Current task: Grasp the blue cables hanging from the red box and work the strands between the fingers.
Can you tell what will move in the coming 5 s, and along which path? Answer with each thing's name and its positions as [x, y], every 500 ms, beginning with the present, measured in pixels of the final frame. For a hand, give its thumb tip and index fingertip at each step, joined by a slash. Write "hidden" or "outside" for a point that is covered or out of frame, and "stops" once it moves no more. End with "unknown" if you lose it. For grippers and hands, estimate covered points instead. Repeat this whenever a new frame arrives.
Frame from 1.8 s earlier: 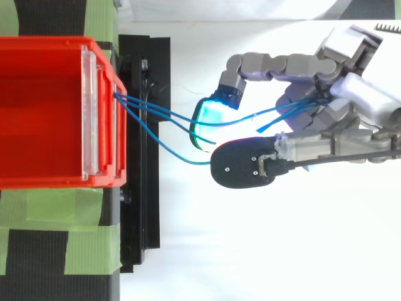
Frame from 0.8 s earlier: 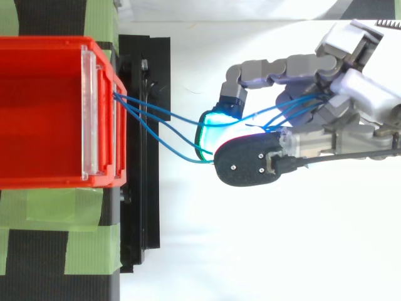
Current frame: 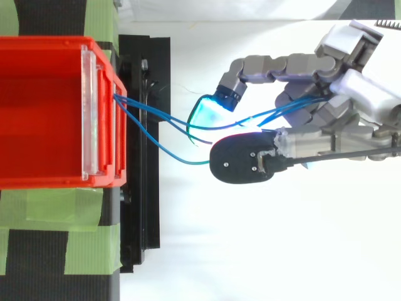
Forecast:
blue cables: [212, 134] [212, 132] [211, 129] [210, 125] [208, 123] [207, 127] [207, 132] [208, 142] [207, 144] [207, 145] [208, 148]
robot hand: [210, 161]/[199, 145] [211, 159]/[203, 149] [206, 153]/[202, 146] [197, 145]/[199, 138] [189, 142]/[196, 130] [184, 153]/[194, 135] [183, 160]/[197, 140] [188, 173]/[196, 152] [184, 172]/[184, 152] [184, 173]/[174, 149] [197, 202]/[177, 139]

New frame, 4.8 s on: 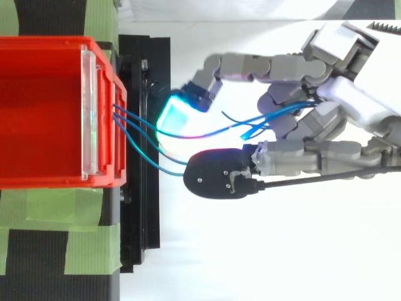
blue cables: [207, 146] [209, 157] [208, 158] [208, 157] [208, 164] [209, 173] [208, 178] [200, 191] [200, 197] stops
robot hand: [184, 174]/[168, 147] [203, 212]/[202, 164] [206, 206]/[190, 159] [205, 205]/[189, 158] [201, 214]/[199, 175] [201, 239]/[197, 186] [199, 250]/[199, 191] [186, 255]/[201, 210] [184, 262]/[203, 219] [184, 263]/[204, 222] [186, 260]/[205, 220]

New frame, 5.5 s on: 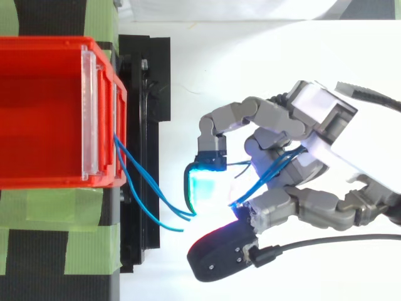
blue cables: [200, 196] [204, 187] [206, 178] [209, 171] [209, 167] stops
robot hand: [187, 256]/[206, 218] [188, 237]/[208, 207] [189, 221]/[209, 193] [189, 208]/[209, 177] [190, 203]/[205, 170] [190, 203]/[205, 173] [191, 204]/[209, 179] [192, 204]/[212, 181] [190, 201]/[216, 181] [187, 196]/[216, 178] [185, 189]/[214, 175]

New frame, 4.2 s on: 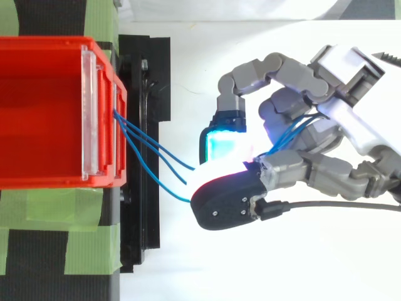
blue cables: [211, 166] [210, 166] [210, 166] [210, 166] [210, 164] [210, 164] [210, 162] [210, 156] stops
robot hand: [189, 199]/[217, 181] [186, 193]/[216, 177] [183, 186]/[214, 173] [180, 180]/[212, 169] [185, 195]/[208, 162] [194, 223]/[212, 166] [190, 217]/[207, 162] [183, 196]/[201, 155] [189, 207]/[203, 159] [185, 197]/[207, 169] [182, 190]/[203, 164]

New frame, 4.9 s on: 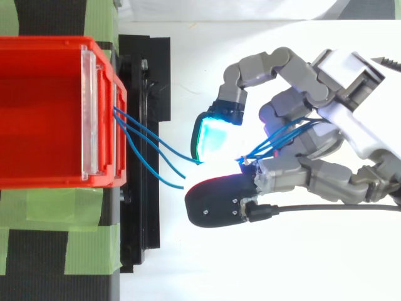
blue cables: [211, 159] [209, 148] [208, 143] [208, 157] [209, 163] [210, 162] stops
robot hand: [184, 196]/[206, 169] [171, 166]/[189, 144] [165, 153]/[181, 135] [164, 179]/[183, 152] [167, 191]/[186, 160] [174, 187]/[195, 159] [183, 184]/[207, 158] stops

